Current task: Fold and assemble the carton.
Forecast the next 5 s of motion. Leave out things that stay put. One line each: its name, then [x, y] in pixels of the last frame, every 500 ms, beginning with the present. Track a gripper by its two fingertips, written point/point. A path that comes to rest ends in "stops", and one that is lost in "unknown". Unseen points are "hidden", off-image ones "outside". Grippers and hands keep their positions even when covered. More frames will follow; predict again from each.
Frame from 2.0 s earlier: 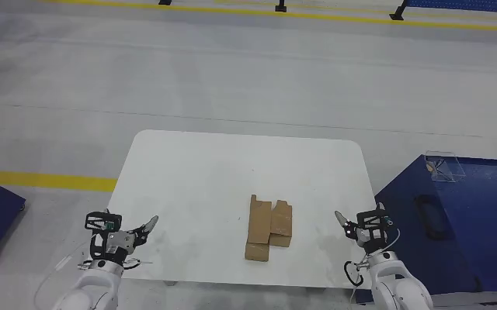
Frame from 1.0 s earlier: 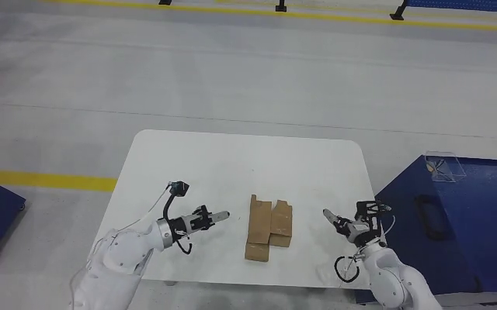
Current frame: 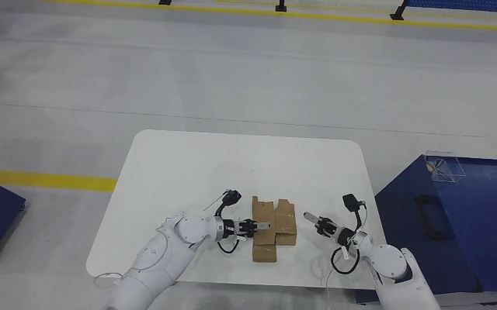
brown cardboard carton: [273, 228] [279, 229] [282, 229] [281, 230] [276, 232] [276, 232] [273, 231] [270, 223] [269, 220] [268, 222] [263, 220]
robot's left gripper: [251, 229]/[270, 225] [261, 231]/[271, 227] [266, 230]/[275, 225] [256, 227]/[276, 218] [252, 231]/[271, 219] [250, 228]/[264, 219] [260, 233]/[269, 226] [260, 210]/[260, 210] [262, 226]/[262, 225] [237, 217]/[233, 209] [217, 221]/[206, 204]
robot's right gripper: [305, 213]/[321, 225] [305, 213]/[321, 225] [307, 211]/[322, 222] [302, 203]/[322, 216] [280, 207]/[296, 220] [283, 204]/[295, 218] [278, 207]/[290, 222] [308, 193]/[307, 208] [296, 217]/[286, 230] [295, 211]/[295, 211] [274, 185]/[274, 185]

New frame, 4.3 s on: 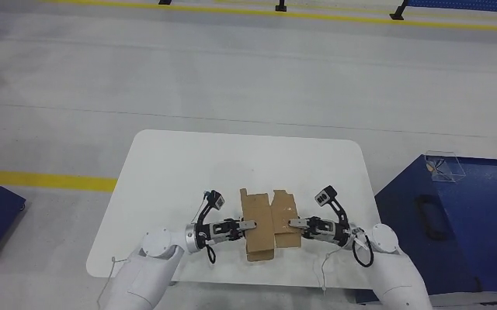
brown cardboard carton: [269, 223] [265, 221] [261, 219] [266, 204] [291, 172] [283, 194] [293, 185] [302, 177] [304, 175] [300, 177] [296, 179]
robot's left gripper: [257, 224]/[257, 223] [217, 220]/[207, 204] stops
robot's right gripper: [288, 221]/[286, 223] [292, 188]/[291, 188] [264, 196]/[263, 196] [323, 212]/[322, 213] [289, 172]/[289, 173] [285, 189]/[285, 189] [278, 193]/[278, 193] [317, 188]/[317, 187] [307, 202]/[308, 202] [328, 211]/[329, 211] [325, 215]/[325, 214]

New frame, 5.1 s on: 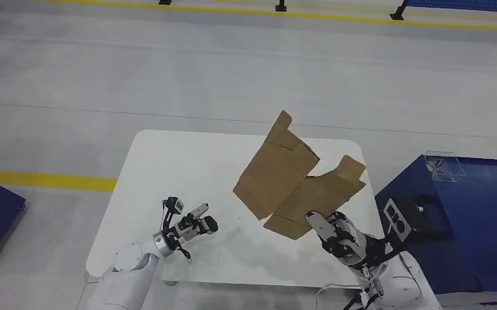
brown cardboard carton: [295, 180] [293, 171] [292, 162] [284, 164] [264, 193] [245, 227] [235, 235] [240, 223] [249, 210] [250, 218] [245, 234]
robot's left gripper: [217, 221]/[206, 204] [217, 221]/[206, 204] [217, 221]/[206, 204] [217, 221]/[207, 204] [208, 207]/[188, 186] [225, 244]/[208, 212] [228, 237]/[225, 231] [219, 201]/[218, 201] [241, 218]/[240, 218] [239, 217]/[239, 217] [211, 194]/[185, 195]
robot's right gripper: [308, 211]/[307, 211] [295, 212]/[294, 212] [324, 183]/[323, 184] [300, 183]/[299, 183] [291, 195]/[291, 196] [260, 236]/[260, 236] [255, 235]/[255, 235] [295, 218]/[275, 217] [275, 257]/[271, 220] [261, 245]/[261, 230] [258, 237]/[258, 237]

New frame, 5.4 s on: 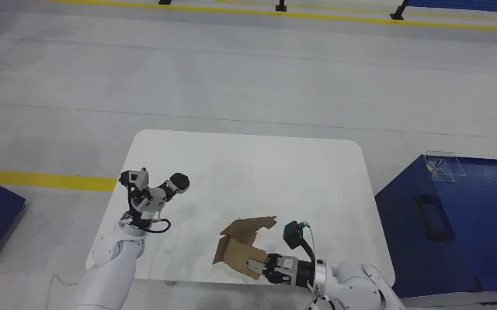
brown cardboard carton: [241, 246] [237, 256] [234, 262] [237, 257] [236, 266] [230, 272] [228, 270] [230, 259] [238, 228] [240, 221] [241, 219]
robot's left gripper: [187, 175]/[144, 170] [221, 214]/[188, 192] [223, 236]/[193, 206] [194, 220]/[184, 208] [179, 250]/[199, 255] [202, 256]/[222, 265] [223, 264]/[223, 264] [230, 247]/[230, 247] [245, 239]/[245, 238] [250, 237]/[250, 236] [251, 235]/[251, 235]
robot's right gripper: [247, 262]/[247, 261] [240, 283]/[240, 283] [243, 280]/[243, 280] [251, 273]/[251, 272] [253, 278]/[253, 278] [247, 284]/[247, 284] [249, 275]/[249, 274] [272, 257]/[279, 238] [286, 217]/[302, 215] [273, 228]/[293, 223] [257, 236]/[278, 230]

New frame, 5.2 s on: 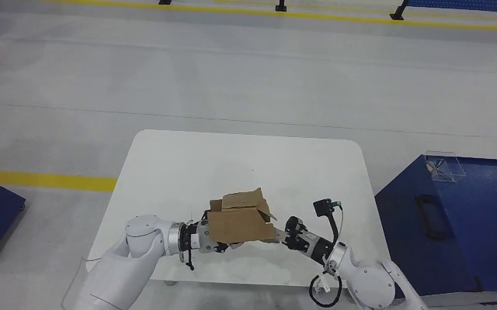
brown cardboard carton: [241, 219] [242, 221] [244, 225] [248, 232] [251, 238] [251, 236] [250, 232] [250, 230] [249, 228] stops
robot's left gripper: [249, 234]/[249, 234] [253, 234]/[253, 234] [254, 246]/[254, 245] [258, 258]/[258, 257] [259, 254]/[259, 253] [258, 249]/[258, 248] [254, 239]/[254, 238] [256, 234]/[256, 233] [257, 231]/[257, 231] [258, 237]/[258, 237] [257, 236]/[257, 236]
robot's right gripper: [268, 229]/[288, 223] [261, 236]/[283, 224] [273, 225]/[294, 219] [271, 219]/[292, 215] [270, 231]/[290, 223] [263, 231]/[283, 223] [280, 219]/[296, 216] [271, 226]/[291, 223] [277, 211]/[300, 210] [267, 206]/[304, 199] [256, 215]/[296, 205]

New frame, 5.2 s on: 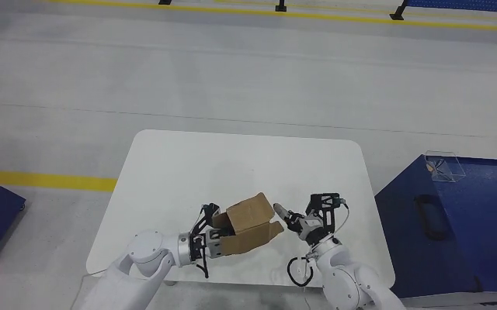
brown cardboard carton: [246, 226] [244, 223] [244, 223] [245, 225] [246, 223] [246, 216] [246, 208] [238, 212] [229, 219] [230, 221] [233, 221]
robot's left gripper: [256, 236]/[256, 236] [256, 233]/[256, 233] [257, 235]/[257, 235] [256, 236]/[256, 236] [256, 240]/[256, 239] [259, 241]/[259, 241] [257, 227]/[257, 227] [266, 217]/[266, 216] [238, 229]/[238, 229] [258, 233]/[242, 200] [236, 240]/[231, 189]
robot's right gripper: [274, 205]/[312, 202] [260, 227]/[286, 226] [271, 218]/[294, 217] [263, 220]/[289, 215] [260, 218]/[284, 214] [262, 224]/[283, 221] [311, 196]/[319, 204] stops

